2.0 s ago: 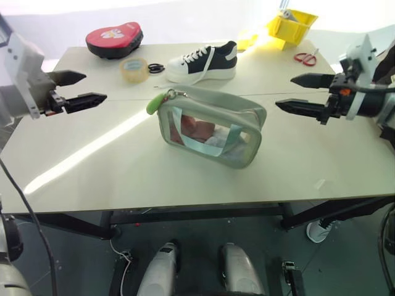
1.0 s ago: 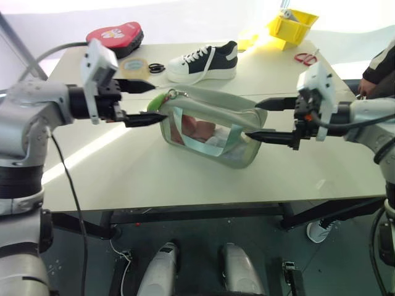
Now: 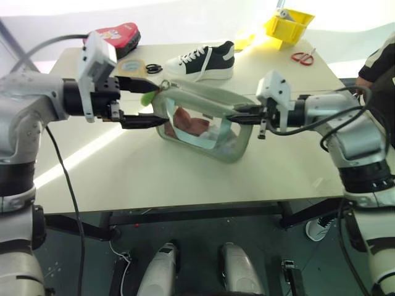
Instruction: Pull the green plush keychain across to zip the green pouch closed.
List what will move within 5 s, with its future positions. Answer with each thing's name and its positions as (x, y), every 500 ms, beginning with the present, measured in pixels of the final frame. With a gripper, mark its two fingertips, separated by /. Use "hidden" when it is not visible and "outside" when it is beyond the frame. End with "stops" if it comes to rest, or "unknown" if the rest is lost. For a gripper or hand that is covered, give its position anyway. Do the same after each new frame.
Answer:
green pouch with clear window: (204, 121) (175, 136) (170, 128) (177, 124) stops
green plush keychain: (149, 97) (118, 131) (109, 113) (120, 110) (120, 111) (120, 112) (120, 113) (120, 114) (118, 108) (121, 93) (153, 97)
left gripper: (160, 88)/(170, 120) (132, 91)/(147, 121) (121, 91)/(138, 120) (128, 87)/(143, 117) (128, 87)/(143, 116) (110, 92)/(127, 116) (91, 97)/(109, 116) (96, 105)/(113, 120) (113, 108)/(123, 120) (122, 96)/(123, 101) (140, 100)/(150, 115)
right gripper: (233, 109)/(225, 118) (210, 114)/(205, 122) (207, 106)/(201, 114) (207, 112)/(202, 121) (204, 107)/(203, 131) (208, 108)/(207, 126) (212, 110)/(211, 119) (213, 110)/(213, 116) stops

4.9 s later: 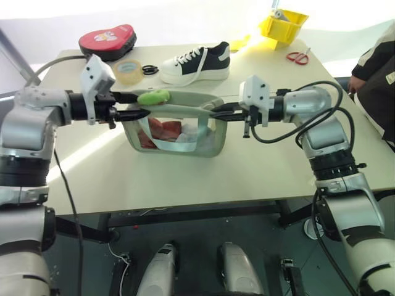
green pouch with clear window: (175, 123) (176, 123) (179, 124) (179, 125) (180, 125) (182, 126) (185, 125) (186, 120) (186, 123) (184, 126) (183, 126)
green plush keychain: (154, 97) (150, 95) (151, 98) (151, 99) (156, 94) (206, 94) (242, 88) (246, 70) (245, 89) (240, 108) (241, 108)
left gripper: (142, 97)/(151, 112) (125, 113)/(139, 134) (134, 121)/(139, 129) (137, 125)/(139, 127) stops
right gripper: (210, 110)/(209, 116) (212, 109)/(210, 115) (204, 91)/(202, 114) (164, 84)/(163, 115) (153, 90)/(153, 104) (208, 94)/(207, 99) (243, 89)/(241, 93) (244, 72)/(241, 76) (242, 92)/(239, 96) (239, 111)/(237, 115) (245, 98)/(237, 106)

